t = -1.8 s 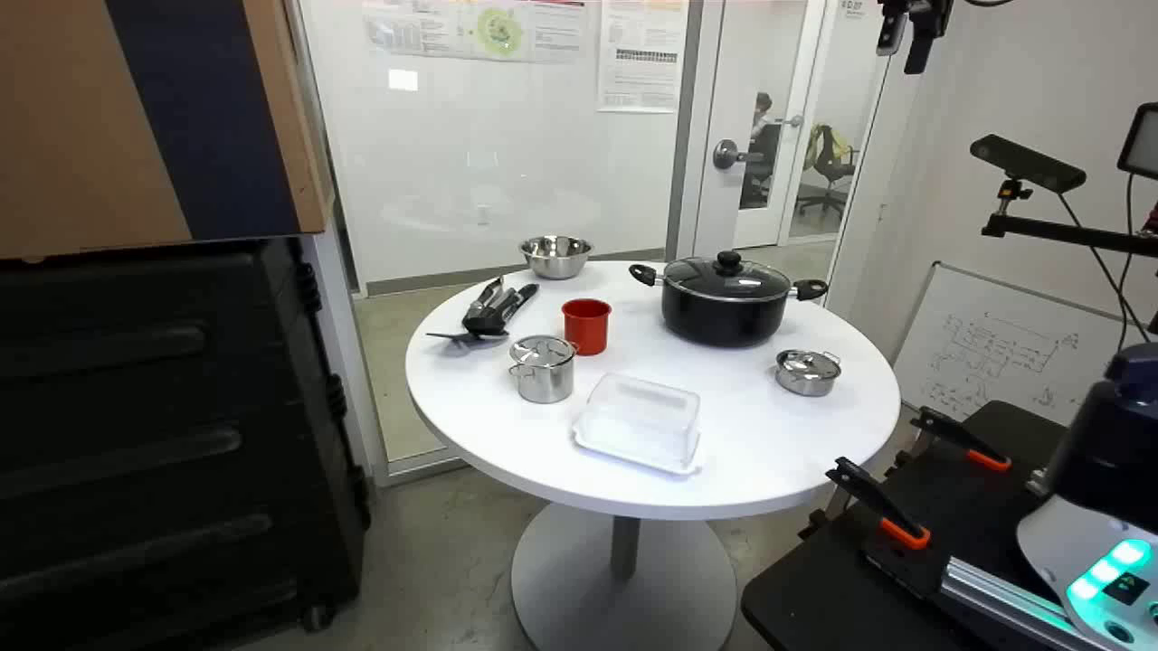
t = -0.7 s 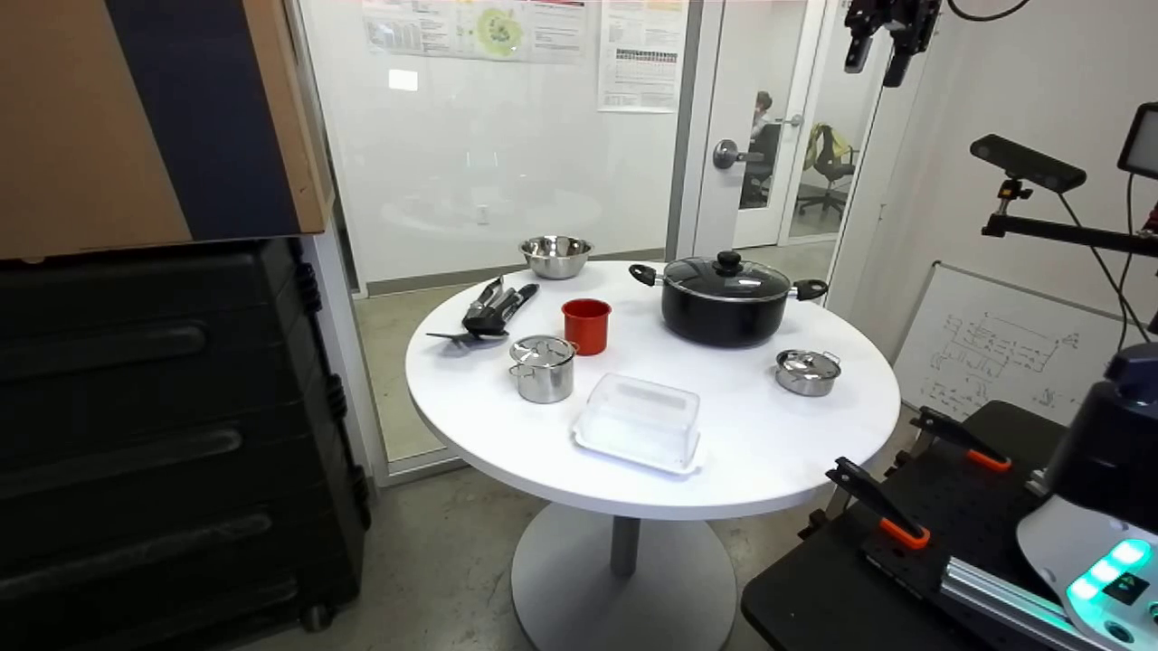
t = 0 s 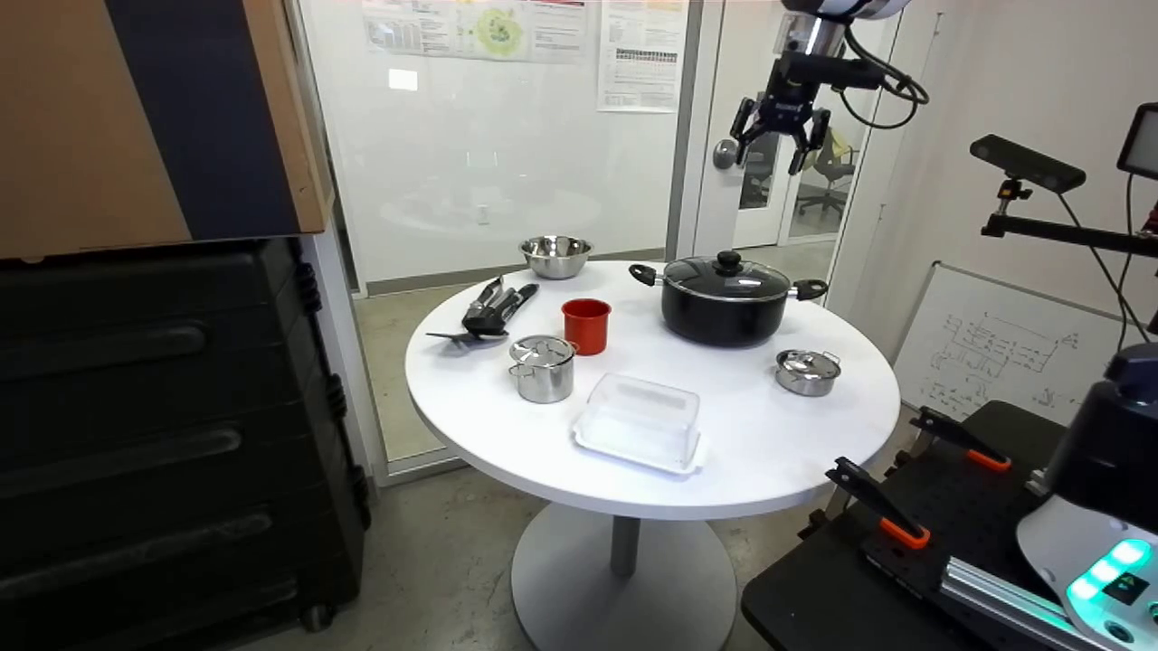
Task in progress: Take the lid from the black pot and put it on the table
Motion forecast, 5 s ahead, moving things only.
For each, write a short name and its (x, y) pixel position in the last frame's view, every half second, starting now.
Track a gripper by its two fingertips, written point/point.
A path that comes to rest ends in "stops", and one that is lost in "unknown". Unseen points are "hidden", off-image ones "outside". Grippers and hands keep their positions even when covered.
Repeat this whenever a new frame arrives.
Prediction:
gripper: (791, 175)/(742, 171) (783, 198)/(735, 197) (778, 215)/(731, 214) (778, 230)/(731, 229) (778, 234)/(731, 233) (770, 248)/(723, 247) (767, 249)/(721, 247) (765, 251)/(719, 249) (757, 261)/(714, 258) (742, 264)/(718, 262) (740, 263)/(716, 261)

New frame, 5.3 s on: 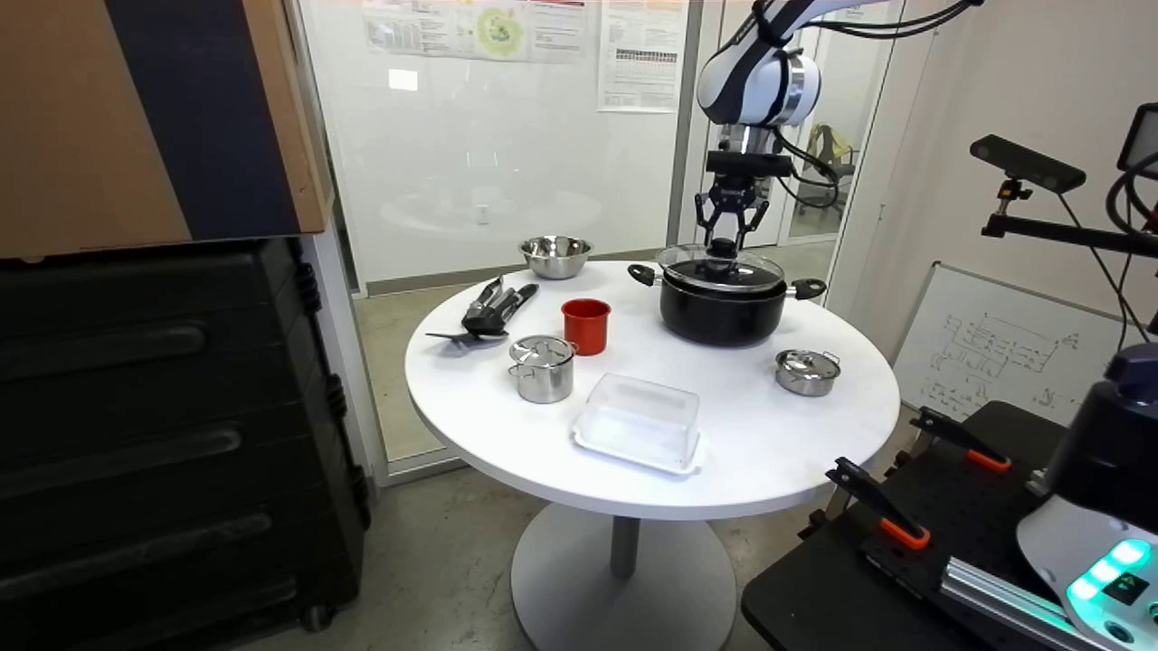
glass lid with black knob: (720, 268) (717, 284) (724, 313) (732, 323) (726, 334) (703, 339) (685, 349) (674, 361) (670, 367) stops
gripper: (737, 252)/(713, 250) (729, 266)/(704, 267) (738, 293)/(713, 298) (746, 298)/(721, 304) (739, 309)/(715, 317) (714, 315)/(689, 321) (697, 326)/(671, 330) (687, 344)/(661, 348) (684, 344)/(659, 348) (699, 346)/(656, 354) (702, 331)/(654, 340)

